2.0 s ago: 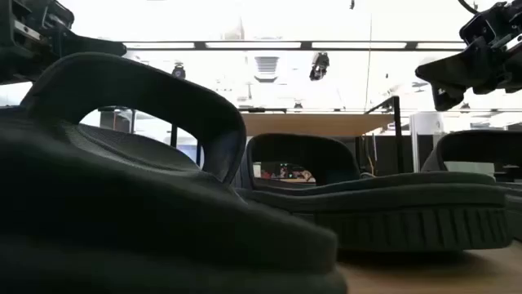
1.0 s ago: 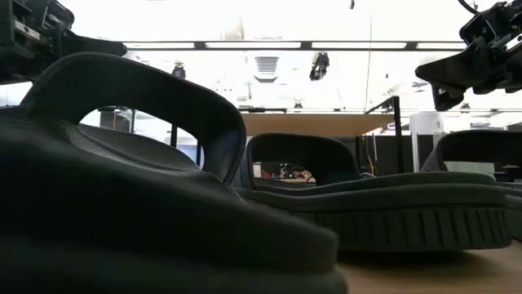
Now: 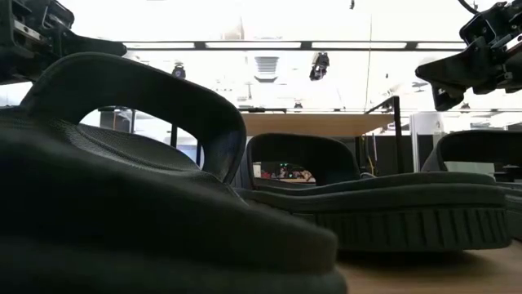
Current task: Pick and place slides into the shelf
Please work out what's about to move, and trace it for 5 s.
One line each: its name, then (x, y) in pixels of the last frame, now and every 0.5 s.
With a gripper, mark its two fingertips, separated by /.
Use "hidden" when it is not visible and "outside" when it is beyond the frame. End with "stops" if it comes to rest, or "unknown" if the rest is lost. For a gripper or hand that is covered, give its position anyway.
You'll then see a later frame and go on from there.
black slide sandal: (493, 181) (493, 181) (493, 181) (493, 181) (493, 181) (493, 181) (493, 181) (493, 181) (493, 185) (439, 133) (372, 67)
robot's left gripper: (123, 59)/(123, 58) (124, 59)/(123, 58) (123, 58)/(123, 58) (123, 58)/(123, 58) (124, 58)/(123, 58) (124, 58)/(123, 58) (123, 58)/(123, 58) (124, 58)/(123, 58) (123, 44)/(122, 43) outside outside
robot's right gripper: (415, 74)/(415, 74) (414, 62)/(414, 62) (405, 64)/(405, 64) outside (365, 17)/(373, 30) (495, 6)/(507, 18) outside (501, 143)/(492, 122) (456, 166)/(456, 148) (450, 134)/(451, 133) (355, 60)/(355, 60)

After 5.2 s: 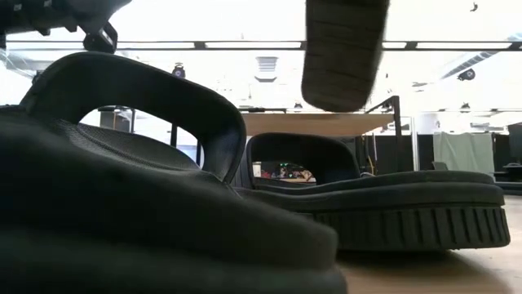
black slide sandal: (345, 41) (337, 61) (328, 82) (323, 95) (323, 98) stops
robot's left gripper: (135, 5)/(134, 4) (138, 6)/(138, 6) (150, 26)/(149, 25) (152, 30)/(151, 29) (152, 30)/(151, 29) (152, 31)/(152, 30) (151, 31)/(151, 30) (149, 35)/(149, 35) (148, 34)/(148, 33) (149, 37)/(149, 36) (152, 42)/(152, 42)
robot's right gripper: (327, 50)/(327, 50) (314, 51)/(314, 50) (300, 91)/(300, 91) (306, 102)/(306, 100) (313, 100)/(313, 93) (357, 67)/(365, 67) outside outside outside outside outside

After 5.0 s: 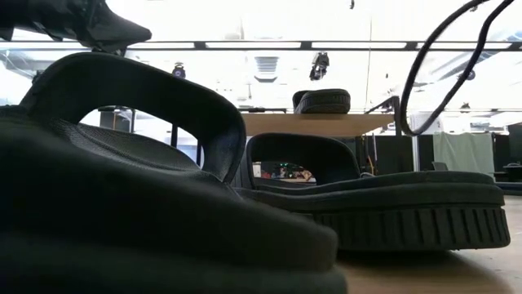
black slide sandal: (367, 200) (374, 91) (334, 31) (319, 49) (341, 83) (359, 141) (343, 155) (343, 156) (343, 156) (328, 140) (263, 69)
black slide sandal: hidden (300, 191) (300, 191) (300, 191) (292, 196) (271, 207) (273, 199) (273, 200) (273, 202) (273, 202) (273, 210)
black slide sandal: (140, 189) (138, 190) (138, 190) (139, 189) (124, 187) (86, 180) stops
robot's left gripper: (152, 42)/(152, 42) (151, 35)/(151, 34) (152, 34)/(152, 33) (154, 23)/(154, 22) (159, 35)/(159, 35) (160, 39)/(160, 39) (160, 37)/(159, 37) (161, 38)/(161, 37) (169, 44)/(169, 43) (173, 50)/(172, 49) (172, 45)/(172, 45)
robot's right gripper: outside outside outside (271, 3)/(271, 4) (307, 66)/(307, 66) (306, 115)/(319, 123) (334, 72)/(336, 76) (341, 125)/(324, 116) (314, 155)/(295, 140) (282, 144)/(276, 138) (243, 56)/(243, 56)

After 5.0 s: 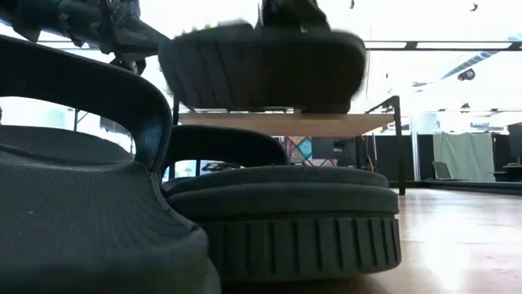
black slide sandal: (322, 101) (331, 101) (341, 101) (342, 101) (342, 101) (342, 101) (342, 101) (336, 102) (329, 103) stops
black slide sandal: (263, 69) (270, 81) (278, 92) (279, 96) (275, 98) (272, 98) (272, 99) (270, 99) stops
wooden shelf with black metal frame: (288, 136) (297, 136) (306, 136) stops
robot's left gripper: (172, 45)/(172, 45) (169, 27)/(168, 26) outside (164, 4)/(164, 3) (163, 3)/(163, 2) outside outside (169, 1)/(169, 1) outside (173, 4)/(173, 3) (175, 8)/(175, 7)
robot's right gripper: (243, 56)/(243, 56) (261, 33)/(261, 32) (271, 95)/(271, 94) (286, 97)/(287, 96) (282, 93)/(289, 89) (302, 64)/(311, 63) (358, 102)/(361, 101) (370, 110)/(371, 110) (336, 112)/(337, 112) (373, 93)/(374, 93) (368, 85)/(369, 85)

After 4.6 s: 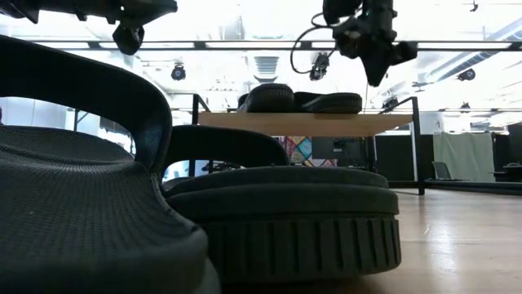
black slide sandal: (327, 103) (327, 103) (316, 105) (314, 105) (314, 105) (314, 105) (314, 105) (314, 105) (314, 105) (317, 105) (321, 105)
robot's left gripper: (174, 5)/(174, 4) (175, 8)/(175, 7) (175, 7)/(175, 6) (175, 7)/(175, 6) (181, 18)/(181, 17) (182, 23)/(182, 23) (197, 31)/(197, 31) (219, 71)/(219, 70) (231, 98)/(231, 97) (242, 106)/(242, 105) (245, 104)/(245, 103)
robot's right gripper: (373, 85)/(375, 86) (356, 88)/(358, 89) (328, 105)/(329, 105) (314, 82)/(315, 83) (254, 67)/(255, 68) (241, 78)/(242, 79) (302, 55)/(303, 55) (357, 68)/(358, 67) (374, 87)/(375, 87) stops

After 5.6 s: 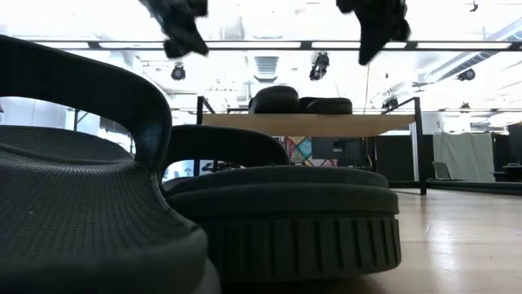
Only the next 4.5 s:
black slide sandal: (273, 210) (273, 210) (273, 210) (273, 210) (272, 203) (251, 178) (320, 106) (392, 138) (465, 169) (462, 164)
robot's left gripper: (203, 48)/(203, 47) (140, 20)/(140, 19) (110, 8)/(109, 7) (103, 14)/(102, 13) (103, 17)/(103, 16) (106, 25)/(105, 23) (107, 29)/(106, 28) stops
robot's right gripper: (361, 64)/(361, 65) (338, 34)/(337, 38) (302, 46)/(301, 62) (258, 120)/(269, 114) (243, 161)/(254, 144) (235, 158)/(239, 151) (313, 118)/(313, 118) (404, 135)/(404, 134) (484, 157)/(484, 156) (437, 138)/(437, 137)

